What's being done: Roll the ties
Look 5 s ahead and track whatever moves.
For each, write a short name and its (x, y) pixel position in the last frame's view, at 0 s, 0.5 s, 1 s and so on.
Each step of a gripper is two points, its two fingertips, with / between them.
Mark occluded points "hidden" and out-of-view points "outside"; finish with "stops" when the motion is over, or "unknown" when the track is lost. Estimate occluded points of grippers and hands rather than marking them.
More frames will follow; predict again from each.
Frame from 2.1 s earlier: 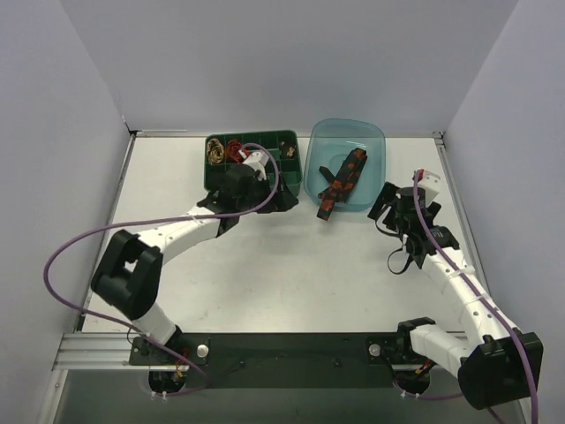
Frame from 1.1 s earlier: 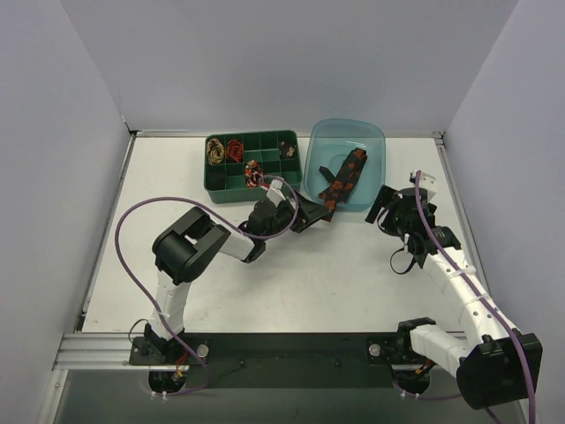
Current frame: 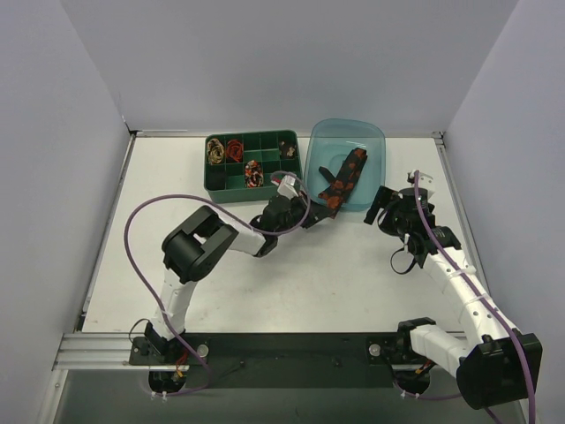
dark tie with orange flowers: (343, 181) (343, 178) (306, 198) (295, 211) (264, 258) (255, 274) (256, 280) (282, 269) (322, 256) (328, 254) (330, 253)
left gripper: (331, 211)/(328, 215) (334, 160)/(332, 163) (267, 180)/(265, 184) (238, 196)/(237, 200) (237, 214)/(235, 218) (234, 226)/(232, 229) (239, 229)/(237, 233) (258, 220)/(256, 224) (259, 231)/(257, 234) (239, 231)/(237, 233) (229, 236)/(227, 239)
right gripper: (365, 223)/(382, 231) (363, 222)/(381, 231) (346, 198)/(367, 211) (325, 195)/(338, 215) (307, 202)/(327, 221) (297, 243)/(308, 249) (299, 265)/(306, 264) (334, 259)/(341, 257) (383, 260)/(390, 259) (383, 249)/(391, 249) (378, 251)/(386, 251)

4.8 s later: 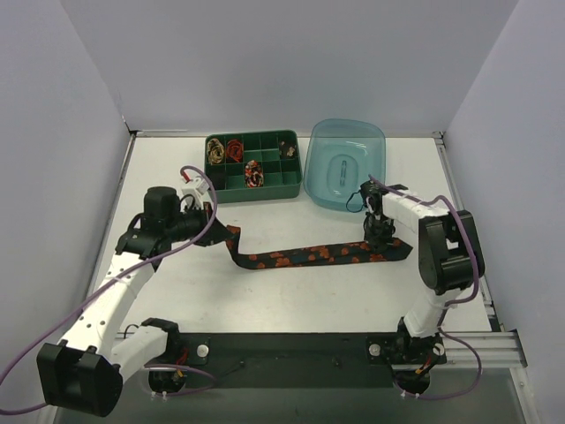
left gripper: (233, 234)/(231, 237) (223, 239)/(220, 243) (216, 240)/(213, 243) (206, 236)/(199, 239) (201, 228)/(181, 230) (219, 235)/(200, 236) (241, 254)/(226, 255) (254, 268)/(243, 266) (258, 265)/(248, 263) (260, 263)/(250, 261) (262, 260)/(252, 258)
right gripper: (373, 251)/(381, 251) (386, 252)/(394, 252) (389, 247)/(397, 247) (345, 228)/(353, 227) (280, 233)/(288, 230) (265, 237)/(273, 235) (261, 242)/(267, 240) (263, 242)/(269, 241) (266, 240)/(271, 238) stops

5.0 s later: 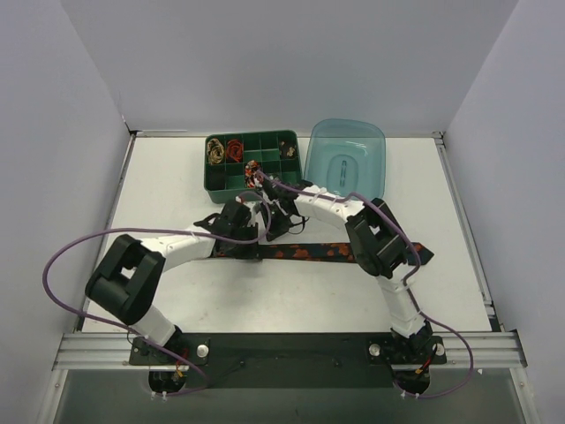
dark tie with orange flowers: (326, 253) (324, 256) (326, 256) (336, 254) (346, 251) (348, 251) (348, 251) (349, 252) (349, 252) (352, 256) (353, 258)
left gripper: (262, 260)/(252, 258) (212, 239)/(202, 247) (201, 239)/(191, 249) (207, 237)/(201, 244) (213, 234)/(210, 238) (220, 233)/(216, 238) (224, 232)/(219, 238) (220, 222)/(212, 230) (219, 229)/(212, 236) (221, 239)/(214, 247) (221, 250)/(213, 259)
right gripper: (267, 240)/(273, 238) (266, 242)/(272, 241) (272, 255)/(278, 253) (282, 249)/(288, 248) (292, 244)/(298, 242) (294, 243)/(300, 241) (294, 244)/(300, 242) (271, 236)/(276, 234) (258, 239)/(264, 237) (261, 254)/(266, 252) (263, 258)/(268, 257)

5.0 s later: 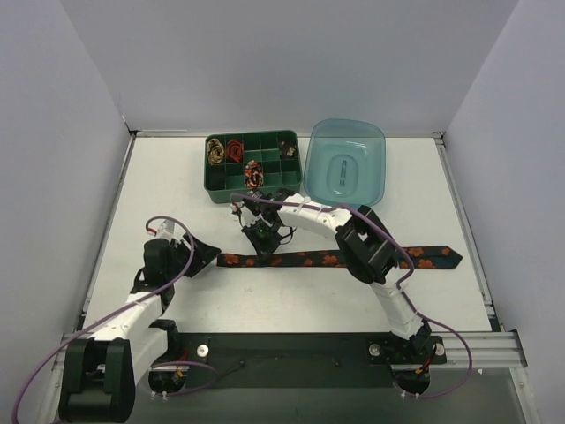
left gripper: (221, 251)/(213, 260) (224, 254)/(217, 262) (224, 258)/(220, 262) (220, 253)/(218, 256) (219, 248)/(217, 251) (219, 247)/(217, 251) (219, 245)/(217, 248) (225, 242)/(223, 246) (237, 239)/(235, 244) (241, 237)/(239, 242) (237, 241)/(234, 245)
right gripper: (263, 259)/(268, 257) (263, 259)/(268, 257) (263, 259)/(268, 257) (247, 257)/(252, 255) (235, 266)/(241, 262) (234, 257)/(241, 254) (236, 256)/(243, 251) (237, 257)/(244, 254) (237, 254)/(245, 252) (241, 252)/(249, 250) (242, 240)/(248, 238)

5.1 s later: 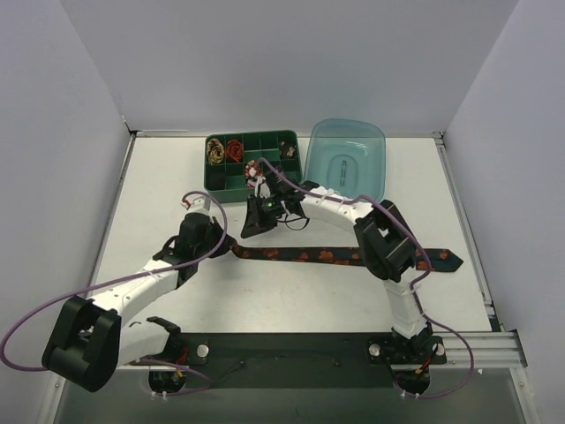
dark tie with orange flowers: (357, 256) (358, 256) (362, 256) stops
left gripper: (236, 242)/(233, 246) (241, 239)/(238, 244) (256, 244)/(252, 250) (267, 246)/(264, 252) (268, 247)/(264, 253) (268, 246)/(264, 253) (266, 242)/(260, 253) (258, 242)/(250, 253) (260, 245)/(253, 252) (254, 244)/(249, 252) (257, 239)/(252, 249)
right gripper: (242, 237)/(248, 236) (258, 232)/(265, 231) (277, 236)/(283, 235) (279, 239)/(285, 238) (279, 240)/(286, 239) (277, 245)/(283, 243) (272, 253)/(278, 250) (268, 256)/(275, 253) (268, 253)/(275, 250) stops

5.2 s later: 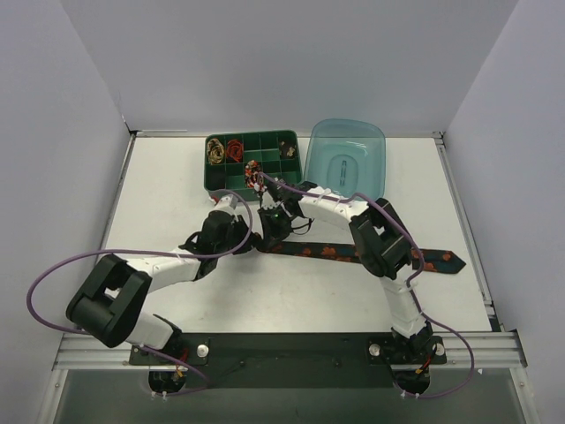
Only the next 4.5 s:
left gripper: (260, 237)/(254, 246) (263, 237)/(258, 247) (268, 237)/(262, 247) (263, 237)/(256, 246) (257, 237)/(250, 245) (252, 237)/(246, 244) (261, 239)/(253, 246) (273, 240)/(264, 247) (276, 240)/(267, 247) (281, 237)/(269, 247)
right gripper: (265, 250)/(271, 247) (264, 248)/(270, 246) (265, 247)/(272, 244) (270, 242)/(277, 239) (275, 237)/(282, 235) (280, 233)/(286, 232) (282, 236)/(288, 234) (285, 237)/(291, 235) (290, 237)/(296, 236) (286, 236)/(292, 234)

